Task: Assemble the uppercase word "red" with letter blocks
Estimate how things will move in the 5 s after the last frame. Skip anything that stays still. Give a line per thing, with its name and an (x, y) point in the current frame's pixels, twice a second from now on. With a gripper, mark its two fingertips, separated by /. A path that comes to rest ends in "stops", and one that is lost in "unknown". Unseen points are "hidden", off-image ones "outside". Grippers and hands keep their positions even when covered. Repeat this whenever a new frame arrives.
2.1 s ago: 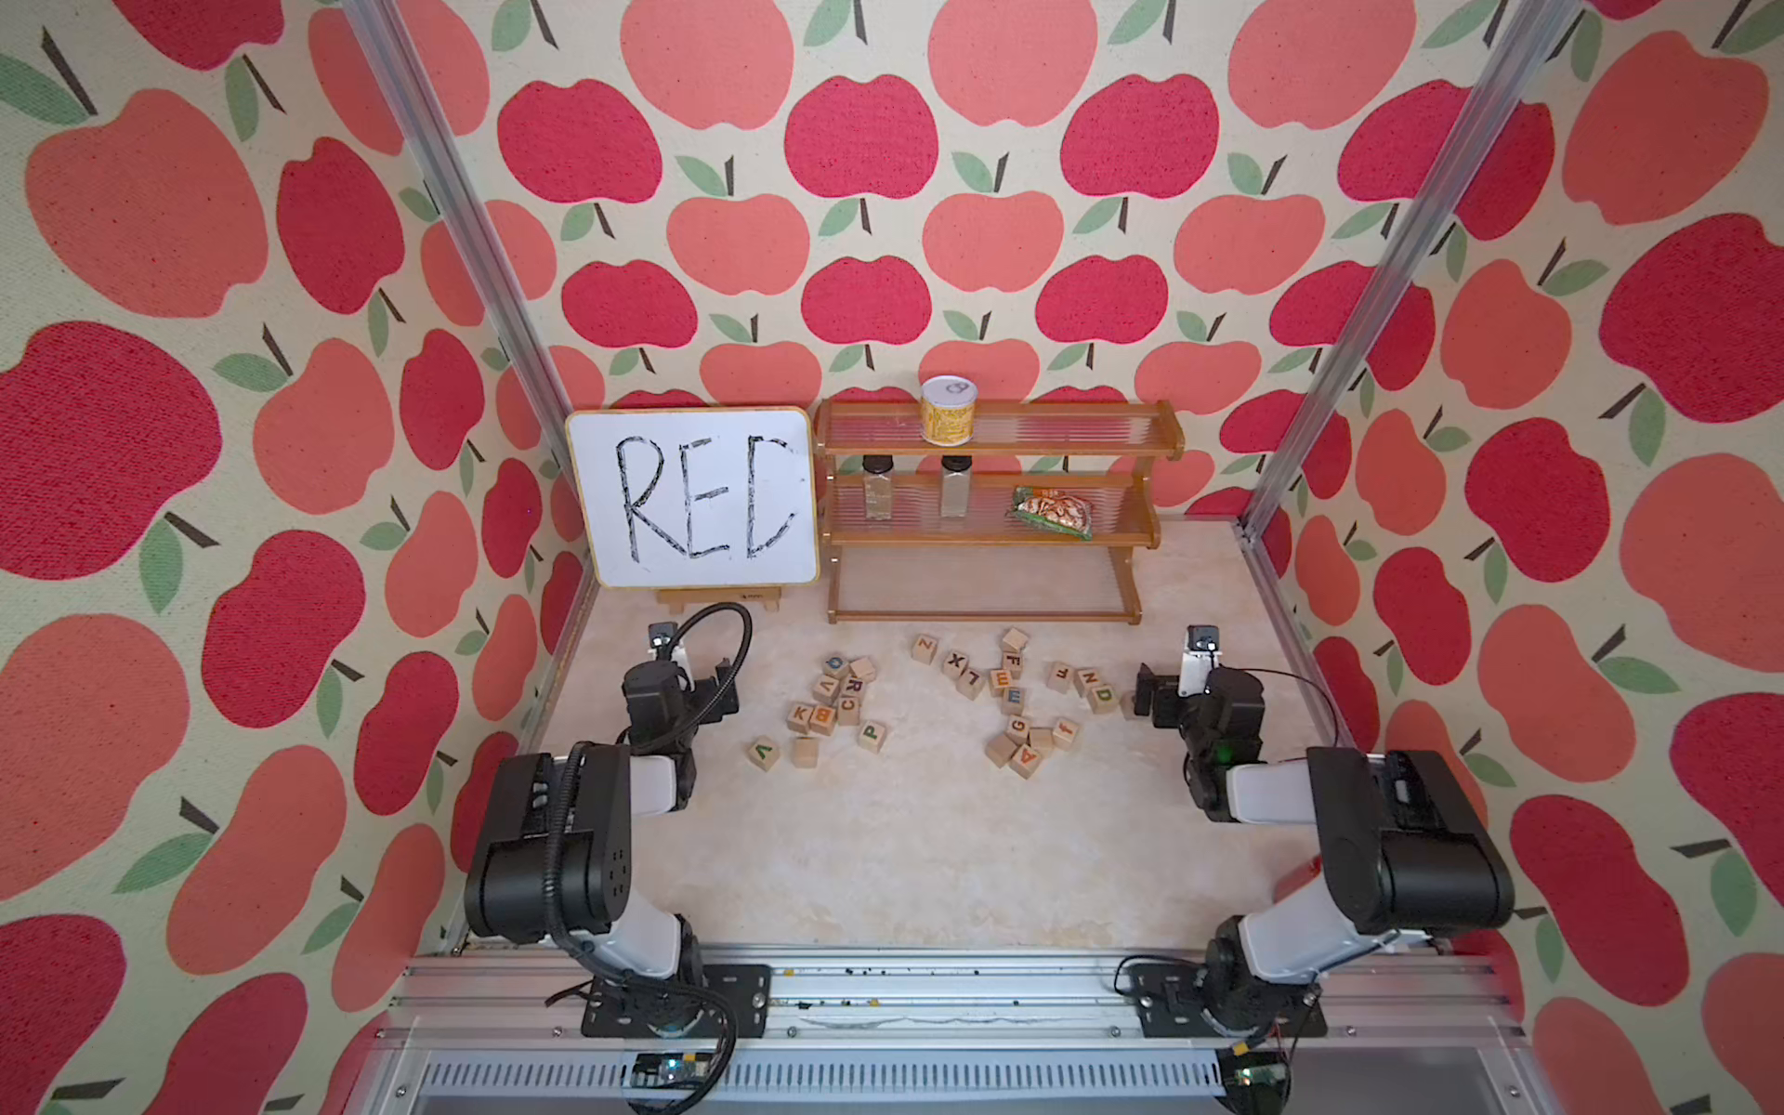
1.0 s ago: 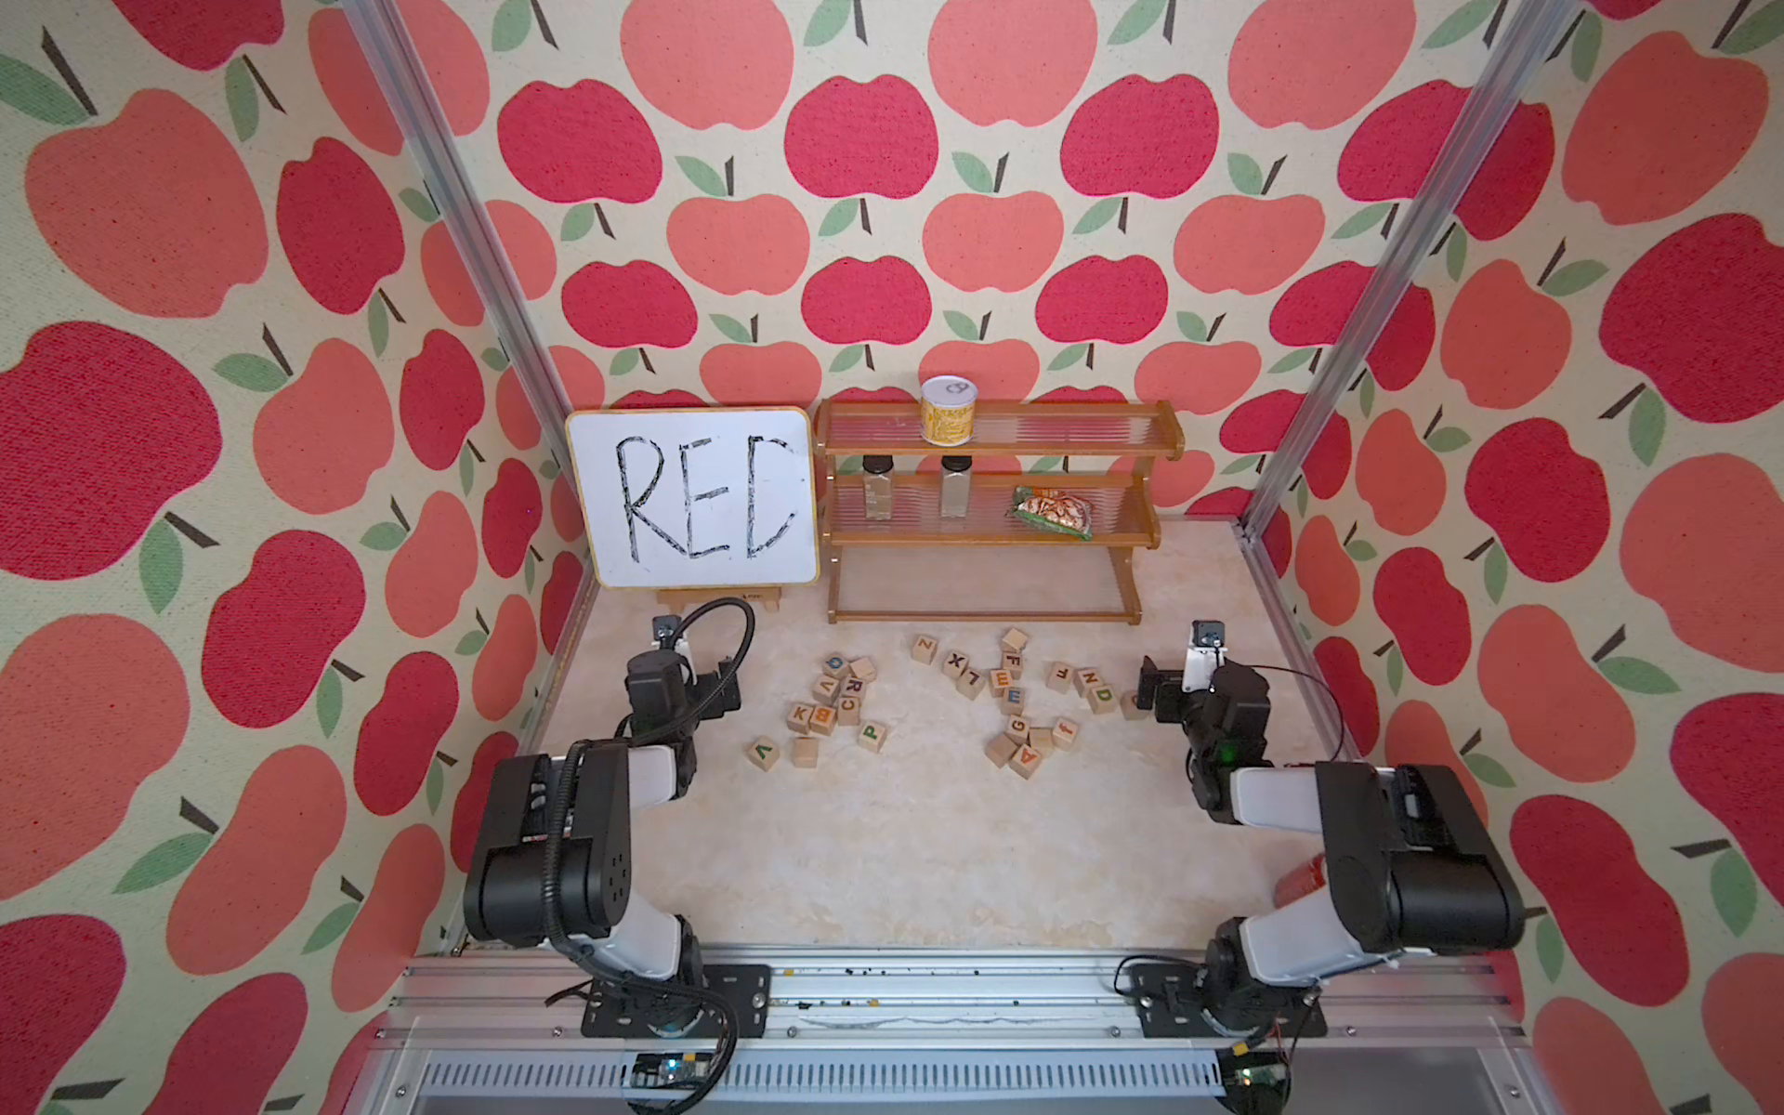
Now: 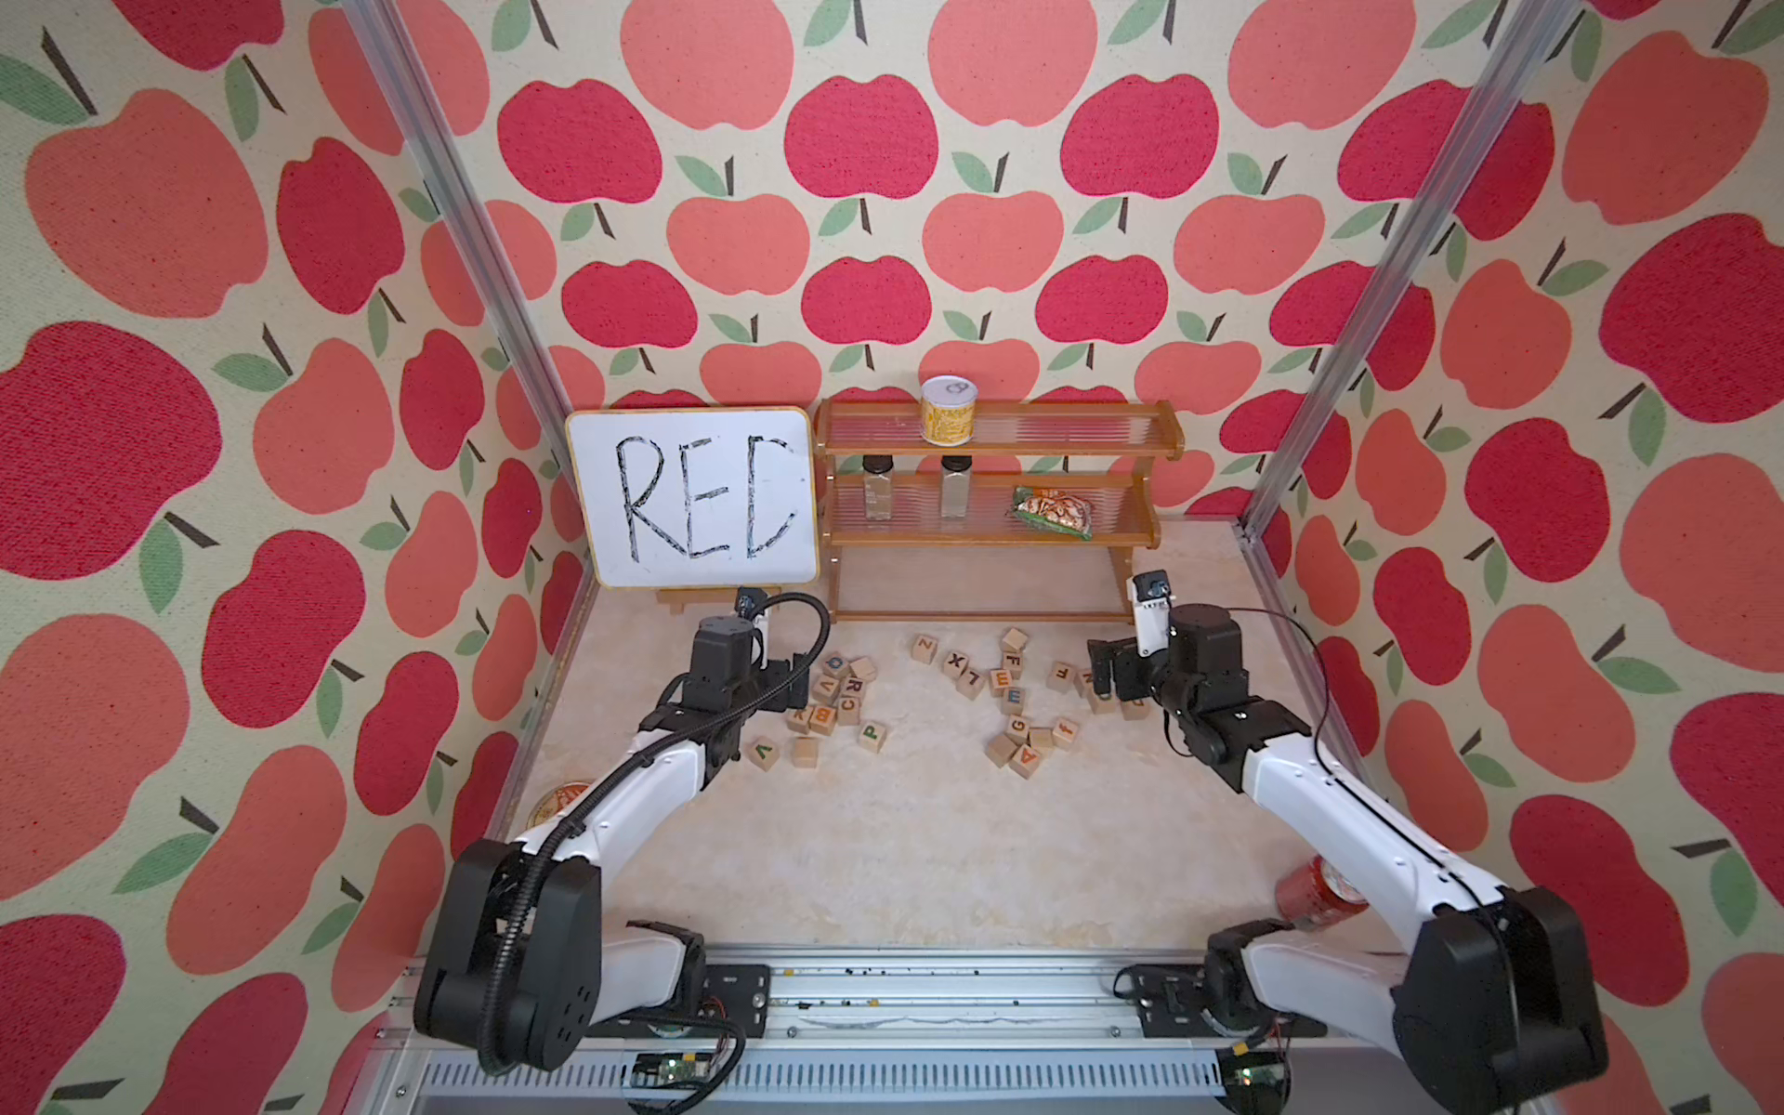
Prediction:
robot's left gripper: (737, 653)/(805, 661) (764, 680)/(835, 689) (779, 693)/(853, 694) (797, 700)/(869, 699) (820, 690)/(875, 692) (822, 686)/(864, 686) (837, 684)/(869, 684) stops
robot's right gripper: (1089, 644)/(1159, 630) (1027, 659)/(1095, 638) (971, 670)/(1037, 647) (968, 699)/(1034, 676) (978, 710)/(1044, 689) (967, 718)/(1033, 697) (958, 710)/(1023, 690) (968, 699)/(1033, 683) (971, 697)/(1036, 683) stops

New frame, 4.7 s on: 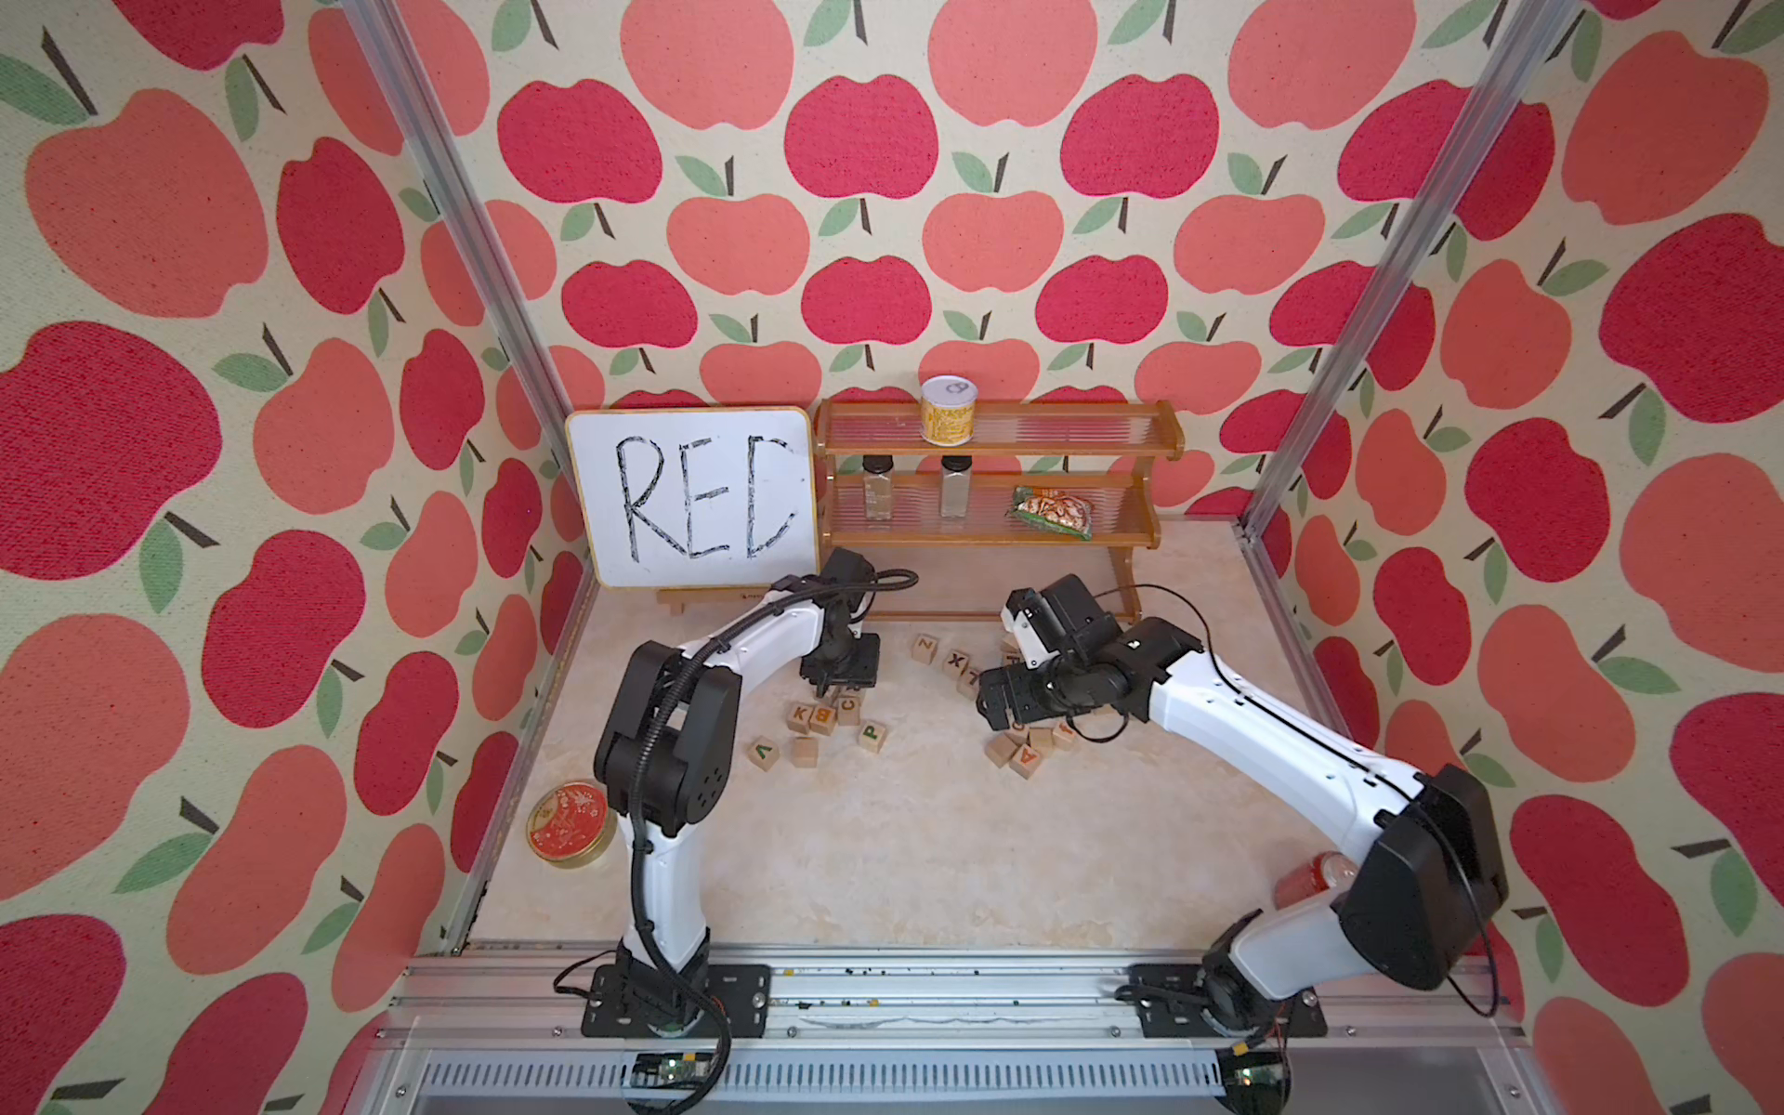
robot's left gripper: (842, 678)/(874, 679) (841, 690)/(869, 691) (855, 688)/(873, 689) (854, 697)/(873, 694) (857, 704)/(875, 698) (852, 708)/(868, 697) (843, 744)/(856, 727) (849, 783)/(861, 765) (852, 816)/(864, 798) (855, 824)/(867, 805) (847, 837)/(876, 793)
robot's right gripper: (979, 706)/(1044, 692) (981, 709)/(1045, 695) (981, 709)/(1046, 695) (983, 717)/(1046, 703) (985, 728)/(1048, 716) (971, 751)/(1032, 737) (965, 773)/(1026, 757) (957, 797)/(1019, 777) (963, 811)/(1027, 791) stops

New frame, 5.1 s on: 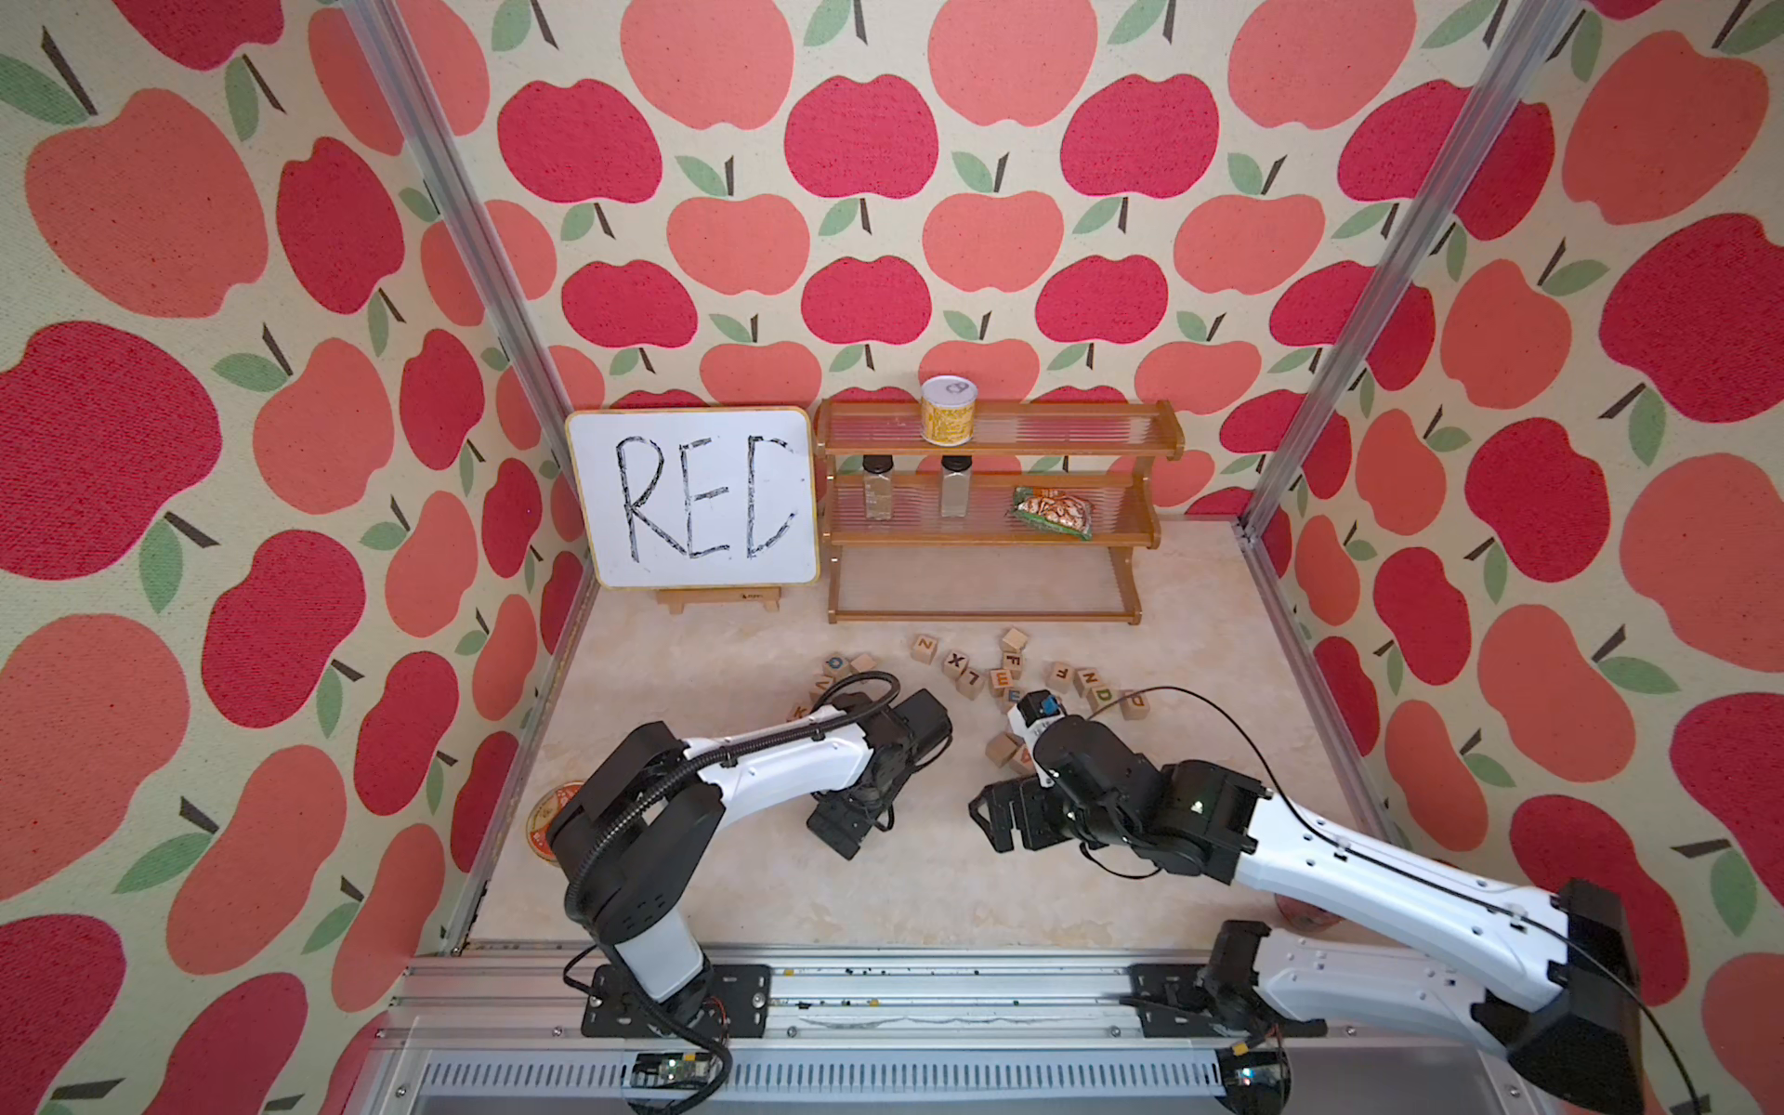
robot's left gripper: (839, 842)/(880, 785) (826, 817)/(882, 765) (820, 792)/(890, 762) (828, 790)/(899, 791) (851, 784)/(896, 797) (854, 792)/(895, 809) (858, 797)/(887, 809) (859, 799)/(878, 806) (864, 796)/(884, 798) (866, 793)/(887, 792) (888, 808)/(908, 807)

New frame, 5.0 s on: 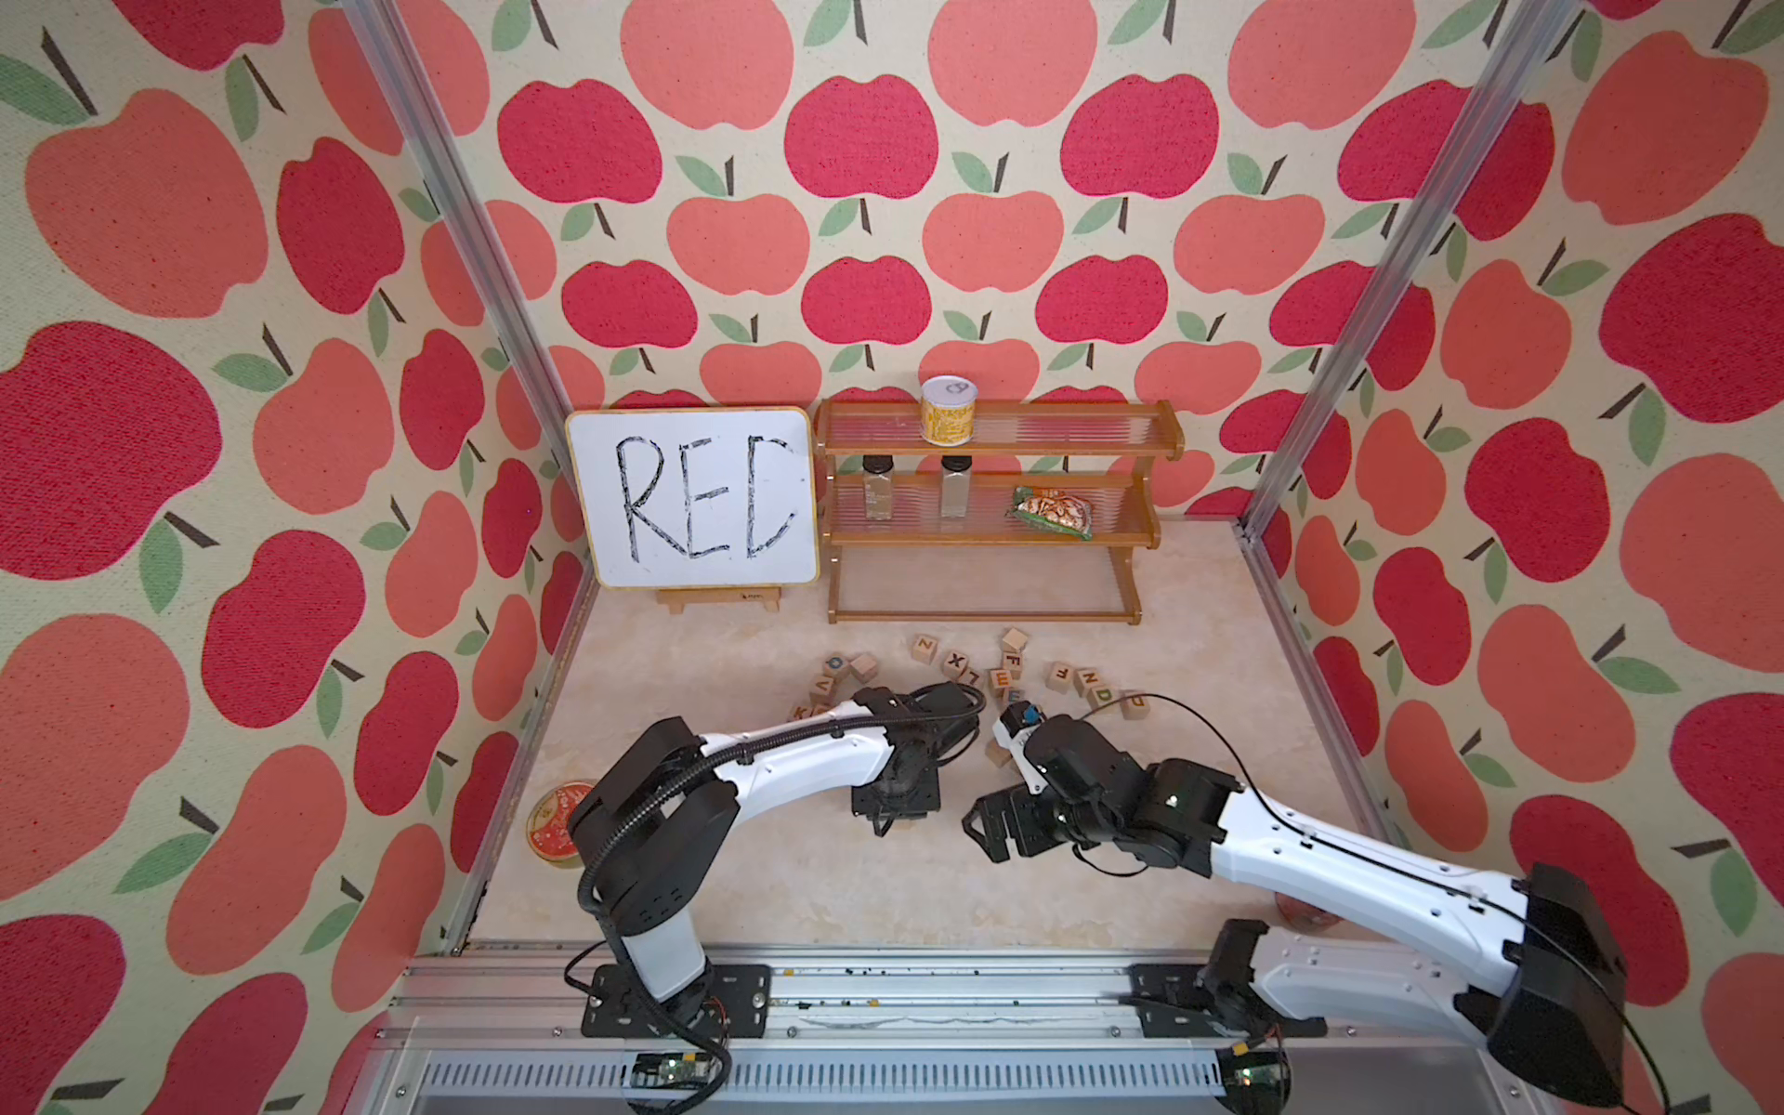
robot's left gripper: (887, 808)/(908, 807) (880, 814)/(901, 814) (878, 812)/(908, 811) (863, 810)/(927, 808) (855, 783)/(927, 777) (827, 750)/(899, 737) (826, 717)/(898, 705) (831, 709)/(904, 703) (856, 696)/(925, 696) (877, 702)/(941, 709) (885, 699)/(947, 708)
robot's right gripper: (965, 825)/(1025, 803) (966, 833)/(1028, 811) (972, 829)/(1034, 808) (974, 830)/(1035, 810) (977, 821)/(1040, 804) (977, 774)/(1041, 761) (994, 735)/(1059, 728) (1007, 720)/(1074, 721) (992, 698)/(1059, 698) (999, 701)/(1055, 702) (998, 700)/(1037, 702)

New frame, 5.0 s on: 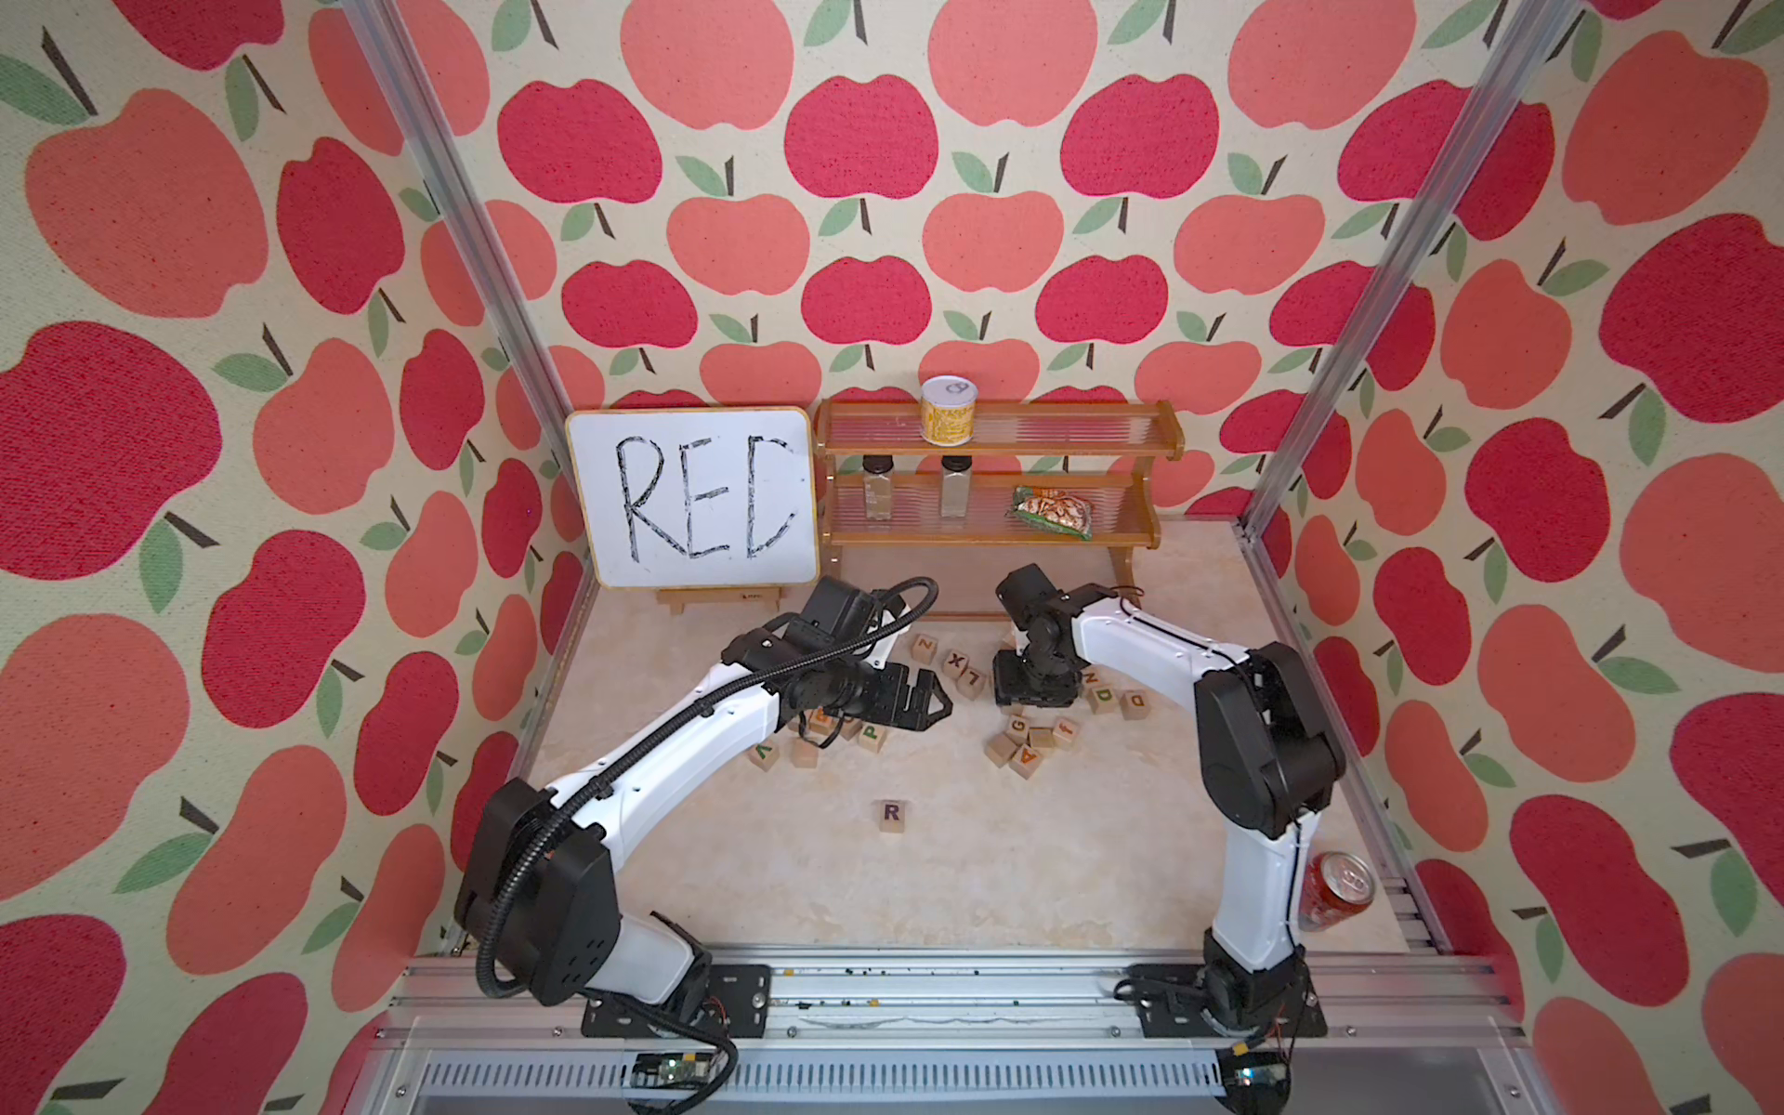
robot's left gripper: (886, 699)/(947, 708) (885, 699)/(946, 707) (884, 699)/(945, 706) (875, 693)/(937, 696) (859, 710)/(923, 714) (832, 746)/(896, 754) (803, 791)/(866, 800) (795, 812)/(858, 819) (786, 833)/(847, 837) stops
robot's right gripper: (999, 700)/(1036, 702) (1004, 701)/(1024, 702) (1006, 703)/(1026, 705) (1007, 682)/(1028, 683) (994, 686)/(1016, 686) (951, 721)/(974, 719) (929, 758)/(953, 757) (928, 793)/(952, 792) (913, 816)/(936, 815) (910, 825)/(933, 824) (913, 830)/(936, 831)

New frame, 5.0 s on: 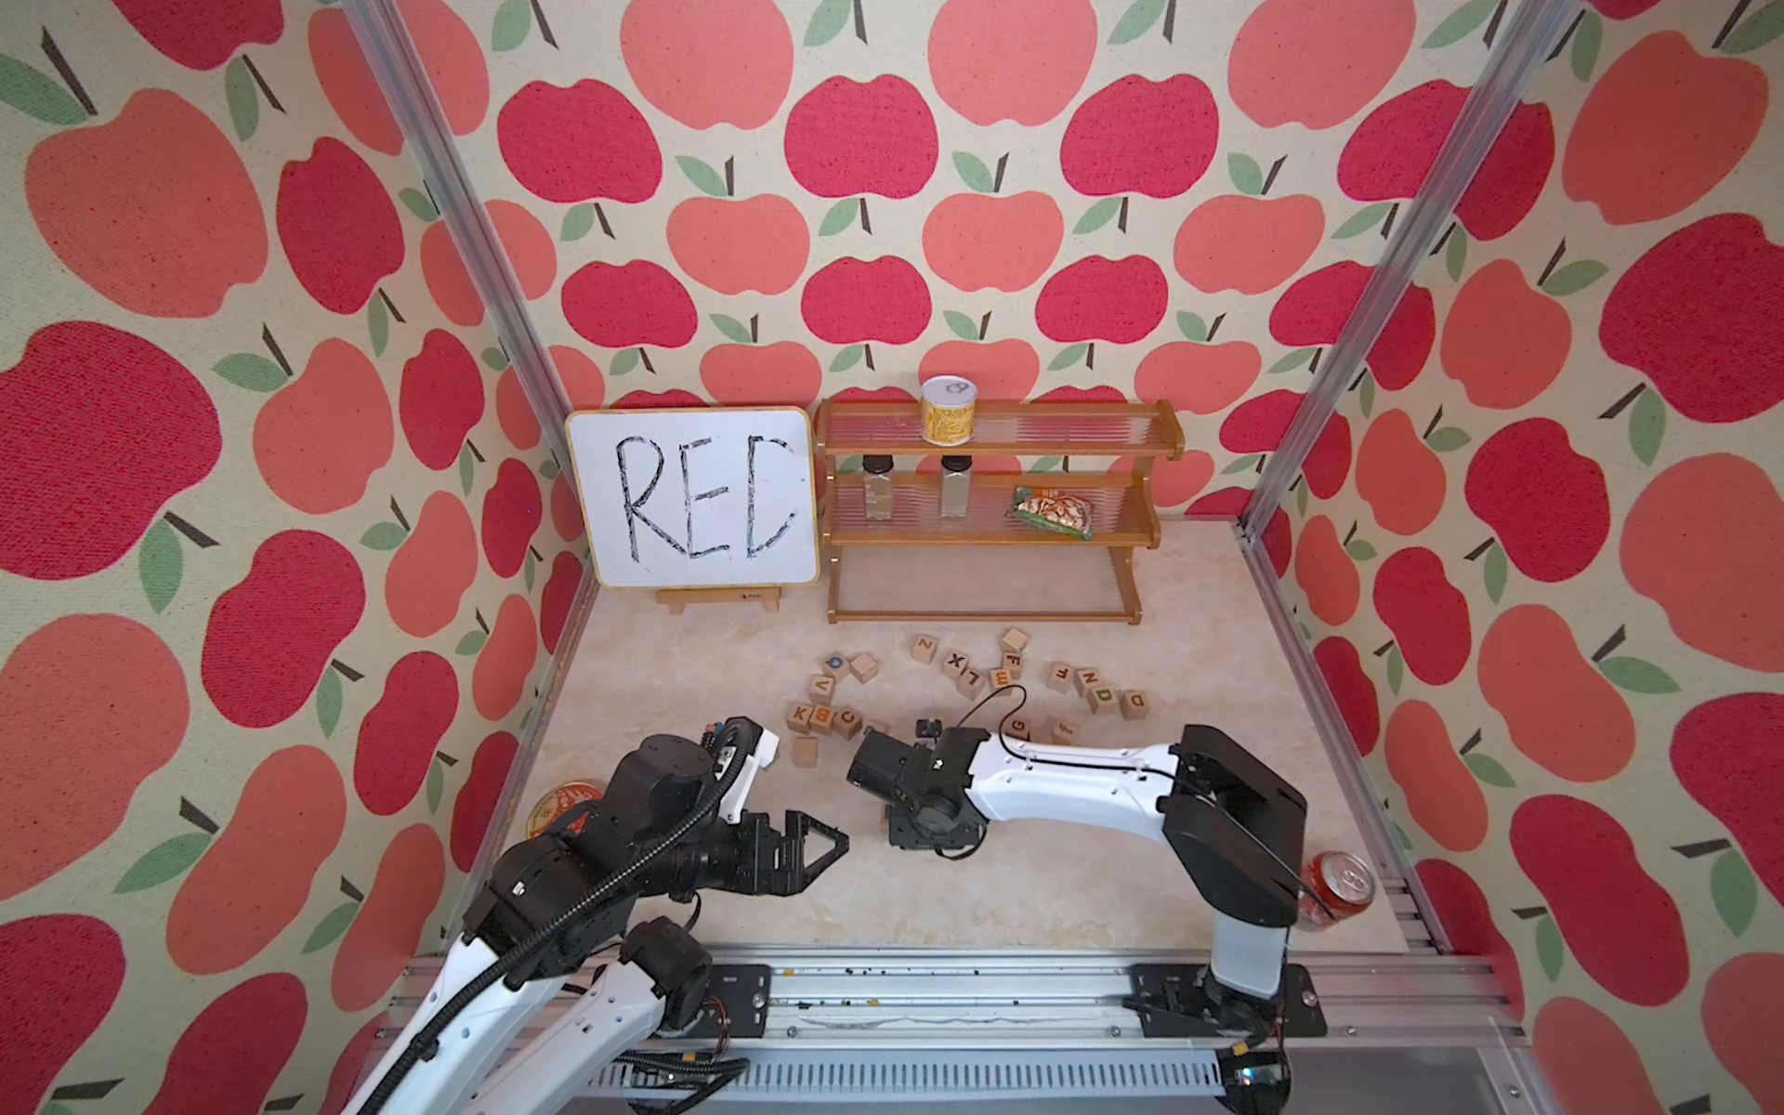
robot's left gripper: (782, 840)/(843, 844) (783, 842)/(844, 845) (784, 843)/(844, 844) (786, 843)/(846, 844) (786, 843)/(846, 844) (786, 842)/(846, 843) (785, 841)/(845, 840) (789, 839)/(847, 837) (799, 820)/(859, 815) (824, 779)/(885, 774) (853, 741)/(914, 735)
robot's right gripper: (913, 830)/(936, 831) (922, 815)/(945, 817) (915, 813)/(937, 815) (911, 819)/(934, 821) (911, 820)/(933, 821) (909, 821)/(940, 823) (909, 810)/(938, 811) (921, 778)/(956, 782) (932, 733)/(1002, 742) (991, 692)/(1061, 707) (1044, 680)/(1112, 704)

